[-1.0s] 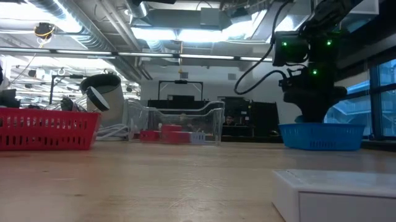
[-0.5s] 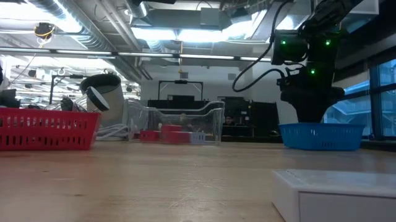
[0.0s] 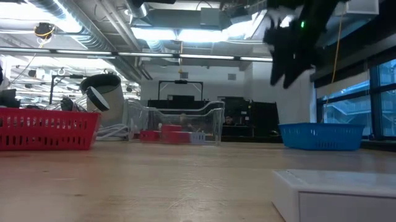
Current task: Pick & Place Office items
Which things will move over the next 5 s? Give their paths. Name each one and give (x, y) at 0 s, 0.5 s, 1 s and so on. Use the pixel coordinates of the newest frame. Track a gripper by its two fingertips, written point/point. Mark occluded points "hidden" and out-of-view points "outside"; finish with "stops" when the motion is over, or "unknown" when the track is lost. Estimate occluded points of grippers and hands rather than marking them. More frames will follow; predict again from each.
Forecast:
white rectangular box: (348, 200) (348, 200) (348, 200) (348, 200) (348, 200) (348, 200) (335, 150) (317, 80) (320, 95) (323, 110) (324, 120)
robot's left gripper: (175, 1)/outside (172, 7)/outside outside outside stops
robot's right gripper: (272, 89)/(285, 91) (260, 44)/(270, 61) (216, 13)/(223, 54) outside/(264, 65) outside/(296, 122) outside/(308, 183) outside/(327, 194) (289, 9)/(277, 38) (294, 58)/(299, 60) (322, 111)/(330, 109) (317, 122)/(326, 121)

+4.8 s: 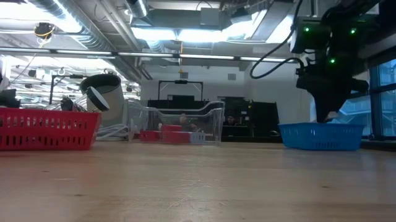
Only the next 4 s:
robot's left gripper: outside outside outside outside outside (73, 28)/(73, 16) (87, 38)/(86, 24) (100, 37)/(97, 21) (104, 42)/(98, 26)
robot's right gripper: (318, 122)/(326, 121) (312, 122)/(323, 121) (307, 118)/(319, 118) (286, 93)/(293, 94) (272, 79)/(277, 82) (271, 92)/(272, 97) (273, 69)/(272, 75) (283, 64)/(280, 74) (288, 63)/(282, 73)

